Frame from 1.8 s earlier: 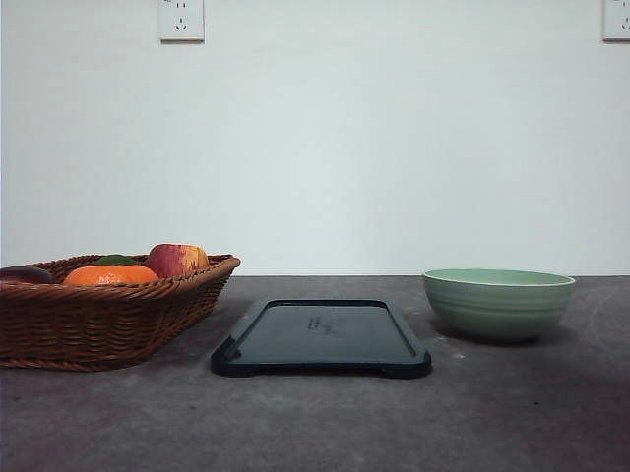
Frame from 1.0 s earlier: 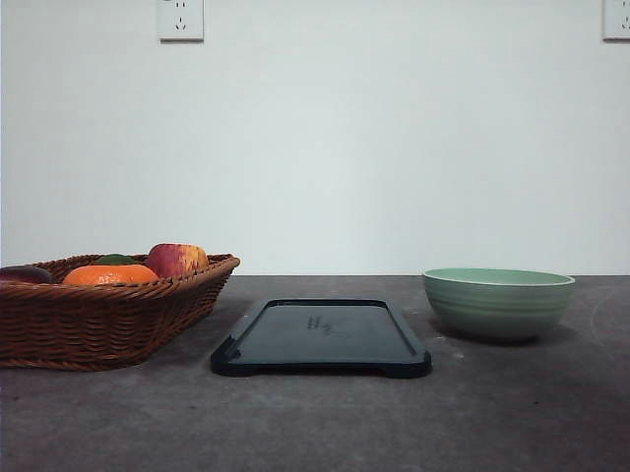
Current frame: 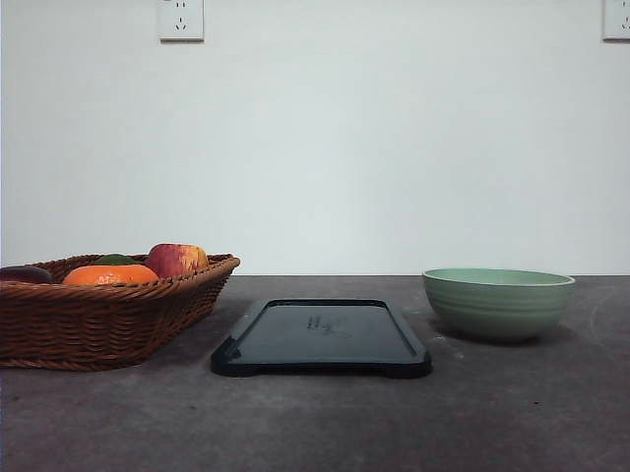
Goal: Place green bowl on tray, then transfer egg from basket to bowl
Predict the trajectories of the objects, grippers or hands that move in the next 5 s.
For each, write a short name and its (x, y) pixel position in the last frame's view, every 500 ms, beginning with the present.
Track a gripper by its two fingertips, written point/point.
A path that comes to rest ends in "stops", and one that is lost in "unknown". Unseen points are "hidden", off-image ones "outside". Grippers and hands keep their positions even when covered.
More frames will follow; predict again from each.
green bowl: (499, 304) (499, 304) (499, 304) (499, 304) (499, 304) (506, 302) (460, 225) (401, 180) (344, 233) (322, 273) (318, 292)
robot's right gripper: outside (617, 161)/(618, 162) (599, 163)/outside (574, 188)/(607, 198) (559, 270)/(591, 278) (565, 301)/(565, 301) (554, 235)/(554, 235) (418, 143)/(418, 143) (371, 217)/(371, 217) (374, 272)/(374, 272) (368, 291)/(370, 291)

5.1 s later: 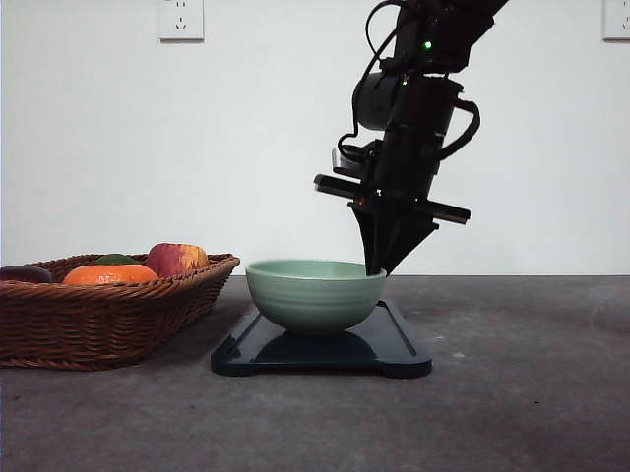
robot's left gripper: outside outside outside outside outside/(1, 124) (57, 153)/(100, 136) (102, 226)/(138, 218) (109, 259)/(144, 253) (114, 287)/(148, 282) (119, 293)/(153, 289) (119, 301)/(150, 296)
robot's right gripper: (366, 289)/(371, 290) (366, 198)/(382, 200) (350, 130)/(367, 135) (435, 143)/(453, 148) (546, 125)/(566, 132) (553, 100)/(573, 108) stops

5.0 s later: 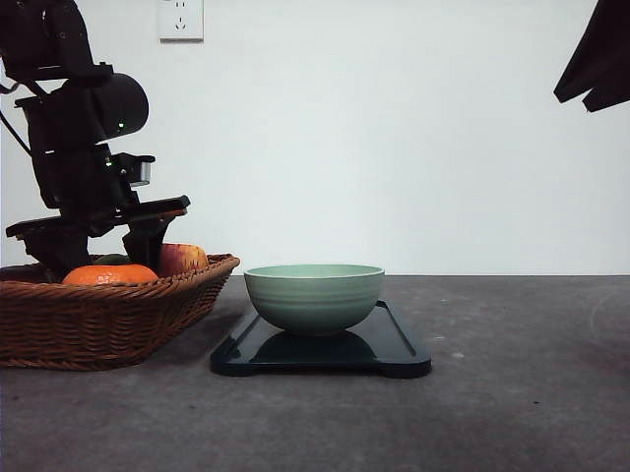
brown egg: hidden hidden (96, 241) (168, 144) (269, 147) (306, 221) (314, 266) (312, 286) hidden hidden hidden
robot's left gripper: (119, 301)/(150, 296) (118, 303)/(142, 300) (107, 261)/(130, 257) (164, 141)/(182, 135) (282, 127)/(300, 118) (321, 218)/(339, 214) (325, 260)/(343, 257) (321, 281)/(339, 280) (317, 297)/(340, 296) (307, 305)/(341, 305) (315, 253)/(349, 250)

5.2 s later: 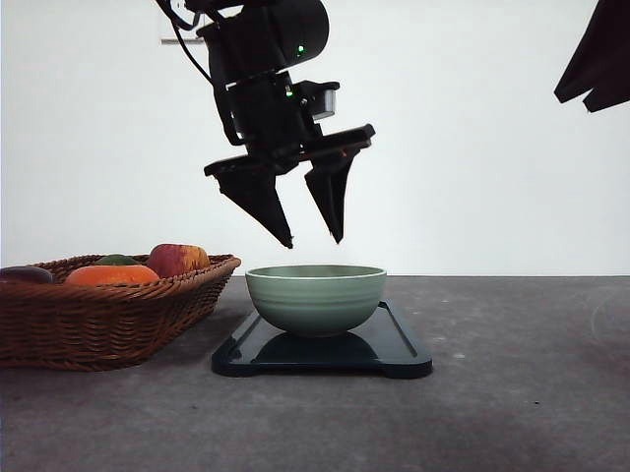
robot's left gripper: (307, 243)/(341, 240) (264, 202)/(299, 196) (111, 187)/(149, 176) outside/(19, 167) outside outside outside outside stops
robot's right gripper: (557, 100)/(577, 107) (567, 116)/(588, 123) (566, 116)/(587, 122) (557, 113)/(577, 121) (565, 120)/(566, 121) (559, 112)/(561, 112) (559, 112)/(561, 112) (559, 112)/(561, 112) (559, 112)/(560, 112) (558, 107)/(560, 108) outside

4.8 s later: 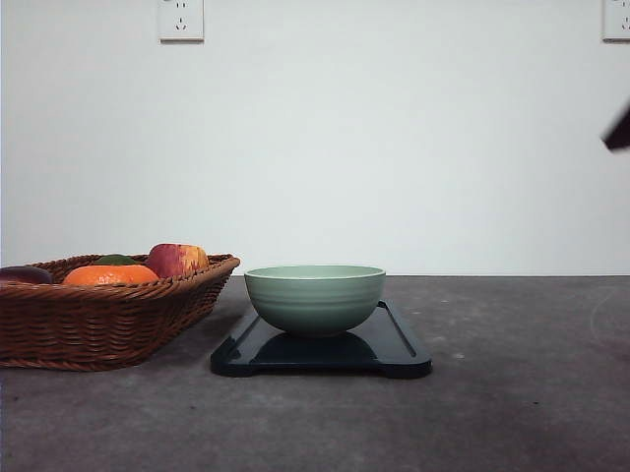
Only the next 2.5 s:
robot's right gripper: (604, 143)/(606, 144) outside outside stops

